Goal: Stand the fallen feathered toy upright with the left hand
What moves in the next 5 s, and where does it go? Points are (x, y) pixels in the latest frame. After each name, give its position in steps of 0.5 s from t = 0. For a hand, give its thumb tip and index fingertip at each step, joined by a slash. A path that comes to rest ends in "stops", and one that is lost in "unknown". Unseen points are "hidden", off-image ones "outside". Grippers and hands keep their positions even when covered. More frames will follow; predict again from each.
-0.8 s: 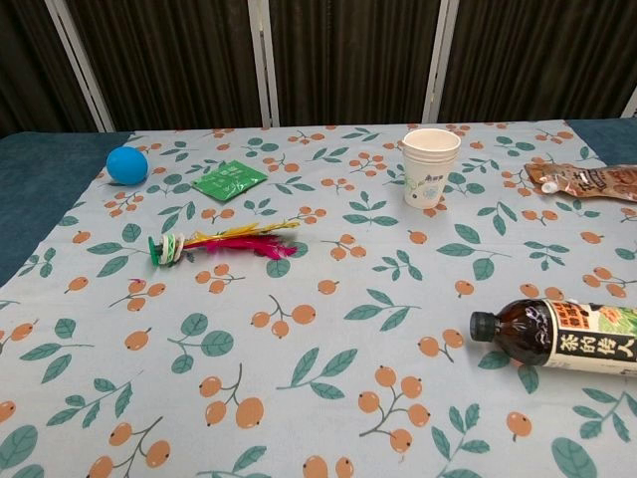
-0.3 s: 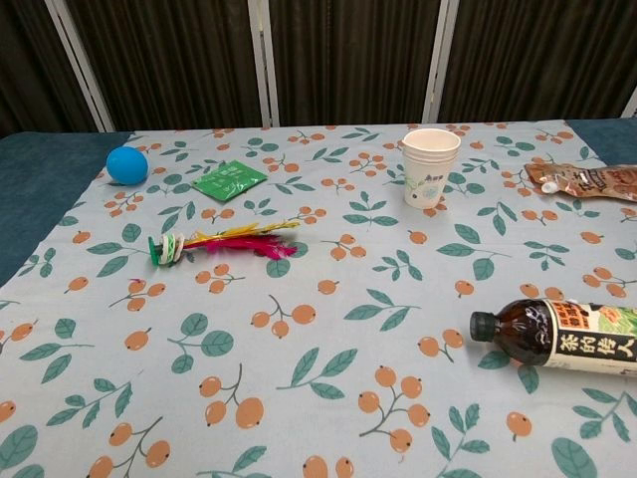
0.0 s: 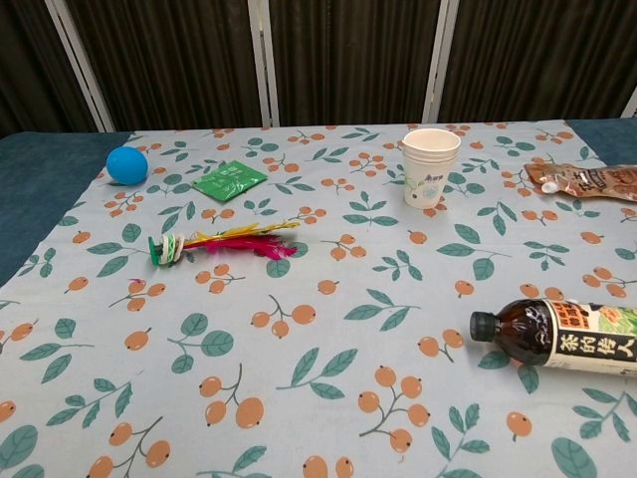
colorful feathered shuttlecock: (223, 243) (223, 243) (223, 243) (223, 243) (223, 243) (223, 243) (224, 243) (234, 228) (248, 213) (256, 194) (211, 178)
left robot hand: outside outside (110, 186)/(125, 153) (187, 211)/(197, 183) (254, 231)/(258, 208) (274, 233)/(276, 213) (278, 235)/(280, 218) (281, 234)/(282, 222) (288, 222)/(289, 212) (284, 184)/(286, 169) (212, 159)/(222, 133)

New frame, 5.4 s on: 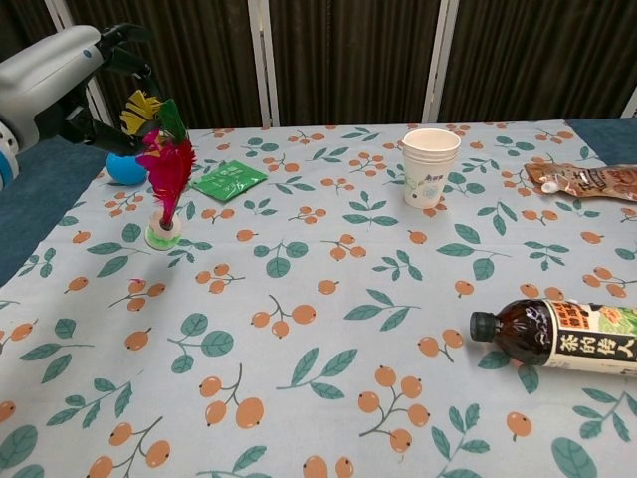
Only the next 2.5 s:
colorful feathered shuttlecock: (164, 167) (146, 202) (148, 226) (149, 244) (132, 249) (113, 245)
left robot hand: (142, 143)/(159, 108) (113, 174)/(128, 131) (111, 197)/(125, 154) (116, 209)/(133, 149) (118, 206)/(142, 121) outside

